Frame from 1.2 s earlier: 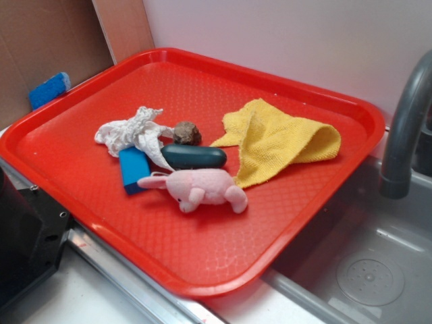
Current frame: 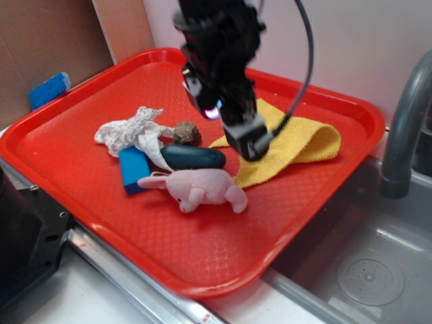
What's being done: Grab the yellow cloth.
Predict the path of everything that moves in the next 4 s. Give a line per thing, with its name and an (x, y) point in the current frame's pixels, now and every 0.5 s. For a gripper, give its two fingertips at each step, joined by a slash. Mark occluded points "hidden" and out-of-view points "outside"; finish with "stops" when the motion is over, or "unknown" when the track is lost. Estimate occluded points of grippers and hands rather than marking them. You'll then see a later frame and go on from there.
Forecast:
yellow cloth: (275, 140) (275, 140) (275, 140) (273, 141) (272, 142) (272, 142) (274, 143) (285, 141) (308, 136)
pink plush bunny: (200, 188) (198, 190) (192, 194) (167, 209) (146, 221) stops
dark green toy cucumber: (193, 157) (193, 159) (190, 162) (188, 167) (188, 171) stops
robot's right gripper: (222, 117)/(256, 145) (219, 143)/(249, 170) (233, 174)/(249, 195) (170, 172)/(174, 182) (117, 70)/(134, 80) (111, 65)/(141, 84) (197, 97)/(226, 123) (260, 128)/(284, 154) (280, 147)/(292, 163)

